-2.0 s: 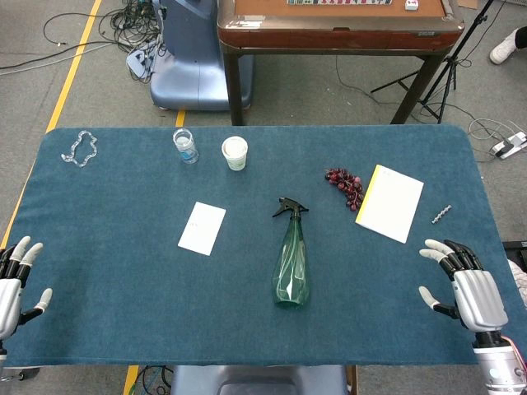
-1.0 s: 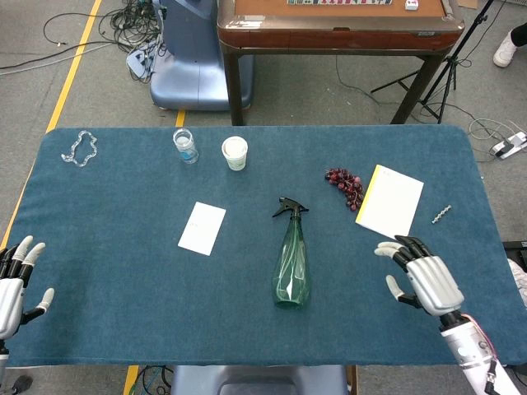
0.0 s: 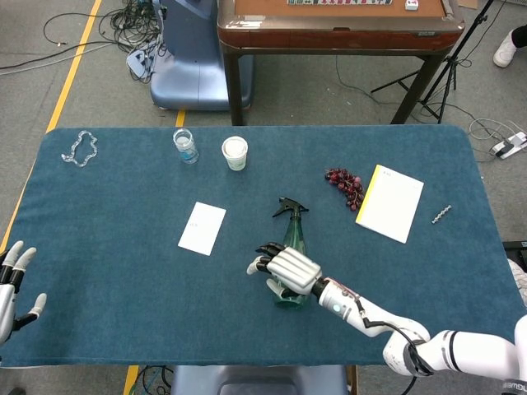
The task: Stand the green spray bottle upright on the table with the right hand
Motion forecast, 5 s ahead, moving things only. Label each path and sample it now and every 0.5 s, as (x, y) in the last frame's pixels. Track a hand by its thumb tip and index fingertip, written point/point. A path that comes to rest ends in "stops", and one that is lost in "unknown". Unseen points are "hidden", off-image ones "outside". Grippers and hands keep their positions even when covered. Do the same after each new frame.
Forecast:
green spray bottle: (291, 260) (297, 259) (317, 255) (317, 259) (318, 258) (317, 257) (309, 259) (304, 264) (303, 266) (302, 264) (300, 252)
right robot hand: (268, 281)/(249, 272) (277, 287)/(270, 289) (318, 276)/(314, 270) (338, 241)/(330, 241) (327, 227)/(313, 219) (307, 226)/(294, 219) (277, 239)/(263, 234) (270, 268)/(248, 248) (300, 279)/(268, 241) (327, 281)/(293, 239) (326, 265)/(295, 221)

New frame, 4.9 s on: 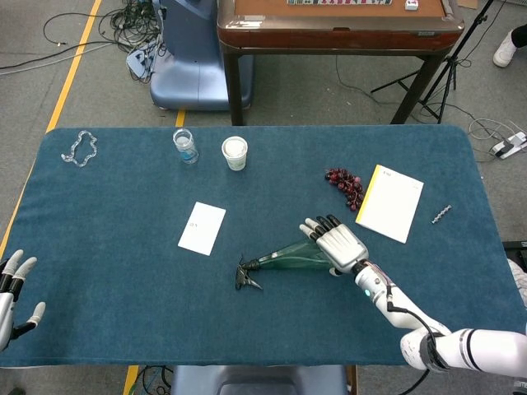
green spray bottle: (301, 256) (298, 241) (300, 242) (299, 240) (298, 239) (298, 240) (297, 234) (300, 233) (302, 234) (304, 235) (309, 235)
left robot hand: (43, 304)/(35, 259) (40, 304)/(31, 260) (36, 307)/(27, 263) (34, 308)/(25, 263) (35, 309)/(24, 265) (32, 309)/(23, 265) (37, 308)/(29, 263) stops
right robot hand: (331, 271)/(301, 226) (312, 250)/(281, 207) (283, 270)/(247, 233) (279, 265)/(254, 242) (278, 265)/(255, 244) (277, 260)/(259, 239) (280, 244)/(271, 221) (288, 236)/(283, 211) (297, 238)/(292, 213) (303, 240)/(299, 217) (307, 243)/(304, 204)

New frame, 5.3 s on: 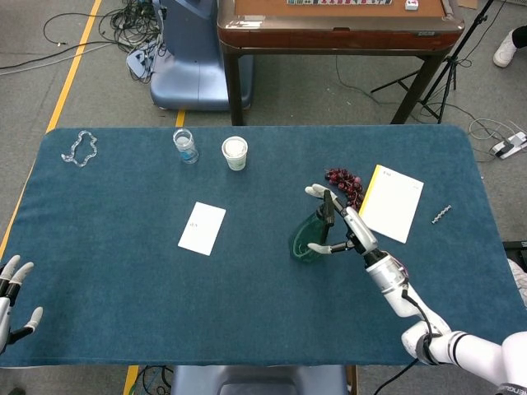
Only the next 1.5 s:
left robot hand: (40, 309)/(32, 264) (43, 305)/(36, 261) (49, 300)/(43, 255) (54, 296)/(48, 252)
right robot hand: (309, 245)/(306, 190) (328, 245)/(326, 191) (374, 260)/(378, 211) (413, 279)/(424, 228)

